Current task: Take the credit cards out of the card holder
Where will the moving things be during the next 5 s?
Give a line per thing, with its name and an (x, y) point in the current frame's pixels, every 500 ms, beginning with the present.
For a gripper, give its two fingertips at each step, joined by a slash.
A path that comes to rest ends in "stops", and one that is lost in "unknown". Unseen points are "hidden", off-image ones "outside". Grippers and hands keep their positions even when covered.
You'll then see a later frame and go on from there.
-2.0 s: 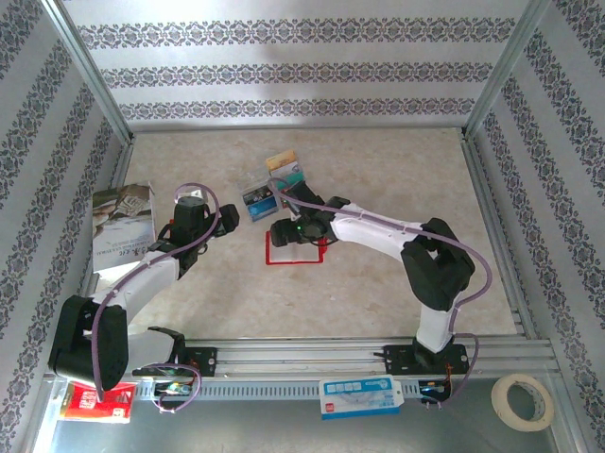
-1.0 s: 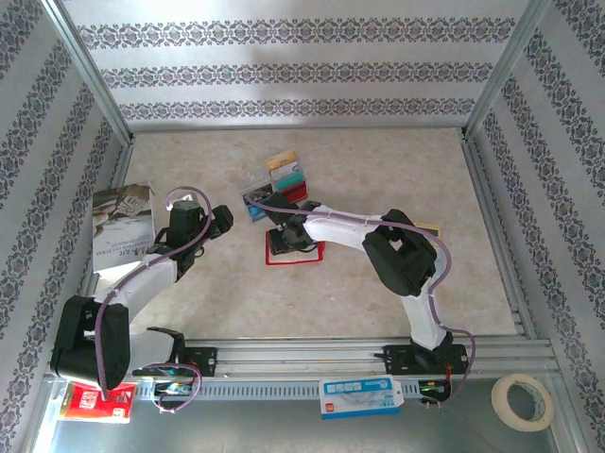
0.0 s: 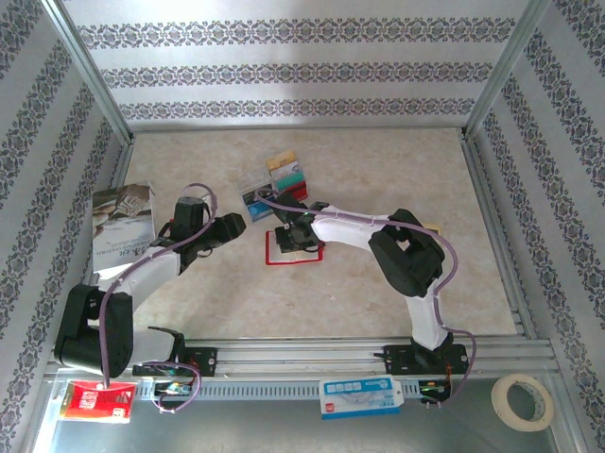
robot's left gripper: (232, 228)/(244, 222) (265, 253)/(271, 250) (271, 255)/(275, 252) (273, 255)/(275, 254) (279, 254)/(280, 253) (278, 254)/(281, 252) (297, 244)/(300, 242) (307, 236)/(314, 232) (295, 231)/(300, 228) (308, 244)/(311, 243) (274, 214)/(282, 210)
robot's right gripper: (285, 246)/(290, 245) (286, 246)/(291, 245) (285, 246)/(290, 245) (285, 246)/(290, 245) (285, 246)/(290, 245) (286, 245)/(291, 245) (302, 221)/(308, 223) (316, 223)/(324, 225) (314, 223)/(321, 226) (314, 222)/(321, 225) (303, 225)/(313, 227)

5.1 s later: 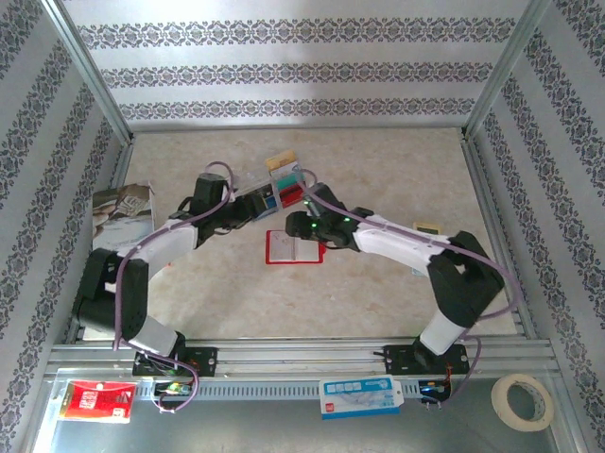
red card holder: (295, 247) (295, 247) (297, 249) (301, 253) stops
robot's left gripper: (258, 212)/(268, 206) (226, 225)/(241, 215) (232, 231)/(247, 221) (234, 238)/(249, 229) (256, 248)/(267, 241) (278, 250)/(281, 249) stops
robot's right gripper: (290, 227)/(304, 228) (281, 241)/(300, 238) (286, 248)/(303, 244) (291, 255)/(306, 251) (289, 244)/(300, 242) (298, 254)/(304, 255) (297, 254)/(301, 255) stops

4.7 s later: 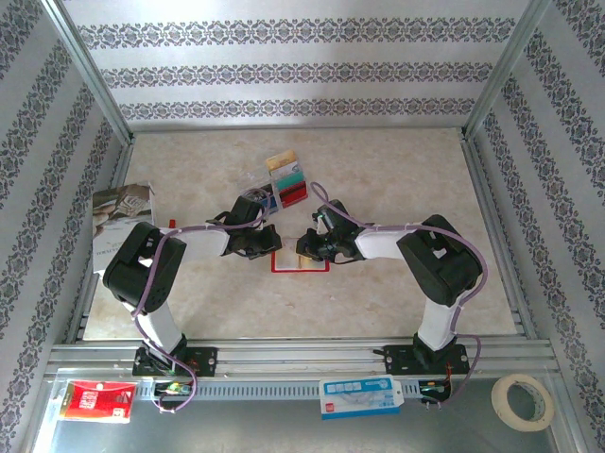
pale pink credit card: (291, 254) (292, 254) (294, 253) (294, 253) (294, 253) (309, 245) (308, 212) (308, 190) (307, 185) (306, 185) (300, 192)
robot's left gripper: (281, 246)/(282, 246) (280, 246)/(285, 244) (279, 241)/(284, 239) (287, 248)/(288, 247) (286, 247)/(290, 246) (279, 238)/(291, 233) (281, 213)/(294, 205) (290, 204)/(296, 195) (297, 201)/(300, 196) (300, 194)/(301, 192) (298, 192)/(298, 192)
robot's right gripper: (295, 252)/(298, 253) (297, 252)/(298, 252) (301, 251)/(301, 251) (299, 251)/(302, 252) (299, 251)/(300, 252) (314, 244)/(315, 244) (314, 213)/(315, 213) (317, 189)/(317, 189) (315, 187)/(315, 188) (314, 188)/(314, 188) (316, 187)/(318, 194)

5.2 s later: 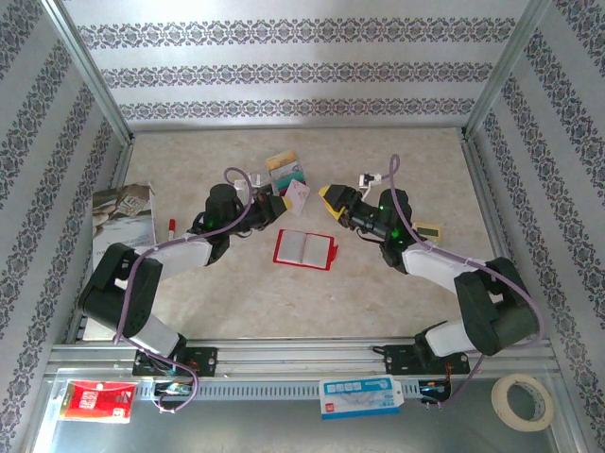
pale pink credit card: (296, 197) (290, 189) hidden hidden hidden hidden (286, 173) stops
robot's left gripper: (292, 203)/(292, 203) (285, 195)/(285, 195) (291, 175)/(291, 175) (279, 170)/(279, 170) (280, 168)/(280, 168) (280, 168)/(281, 170) (274, 160)/(282, 169) (234, 165)/(264, 173) (206, 194)/(237, 192) (210, 198)/(240, 197) (211, 201)/(241, 200)
robot's right gripper: (320, 192)/(325, 201) (331, 212)/(348, 225) (337, 215)/(358, 230) (340, 214)/(361, 231) (340, 214)/(361, 232) (340, 215)/(360, 234) (337, 217)/(356, 235) (309, 219)/(333, 229) (279, 226)/(304, 230) (266, 235)/(290, 237) (268, 243)/(291, 242)

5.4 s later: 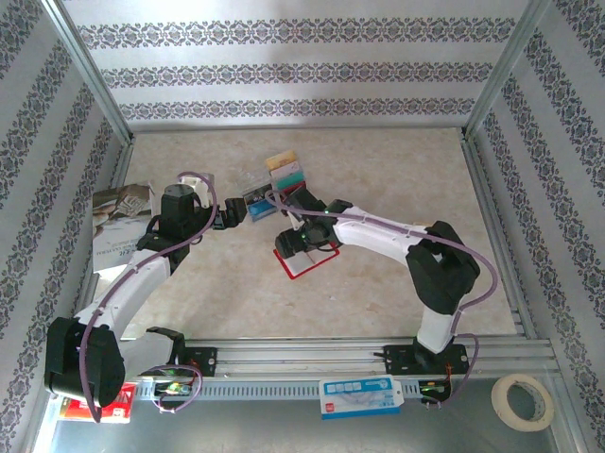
robot's left gripper: (213, 202)/(243, 201) (214, 202)/(243, 201) (214, 203)/(243, 201) (214, 203)/(243, 201) (214, 204)/(244, 202) (224, 213)/(249, 208) (251, 233)/(265, 226) (277, 247)/(282, 244) (279, 252)/(285, 248) (280, 251)/(285, 247) (284, 250)/(290, 246)
robot's right gripper: (283, 251)/(304, 242) (286, 266)/(306, 256) (290, 263)/(310, 253) (290, 265)/(308, 255) (294, 261)/(306, 258) (300, 257)/(305, 257) (292, 253)/(296, 253) (294, 255)/(298, 255) (293, 254)/(300, 256) (315, 248)/(323, 249) (323, 235)/(333, 236)

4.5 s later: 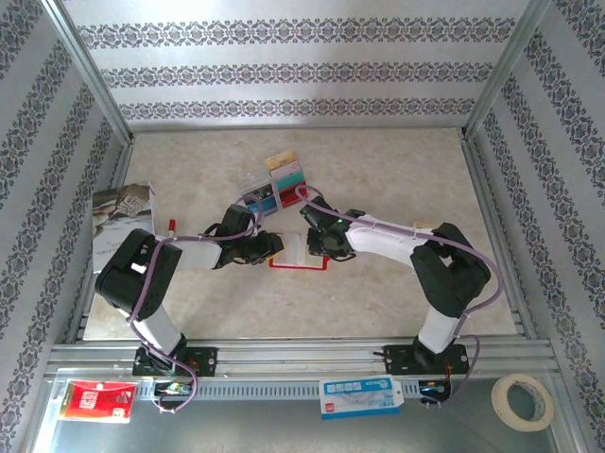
robot's left gripper: (280, 251)/(285, 247) (284, 250)/(290, 246) (303, 249)/(309, 247) (299, 238)/(305, 236) (279, 238)/(282, 237) (278, 243)/(280, 242) stops
robot's right gripper: (316, 248)/(324, 249) (323, 235)/(333, 236) (330, 235)/(340, 237) (321, 232)/(332, 234) (299, 245)/(304, 246) (294, 243)/(298, 244) stops

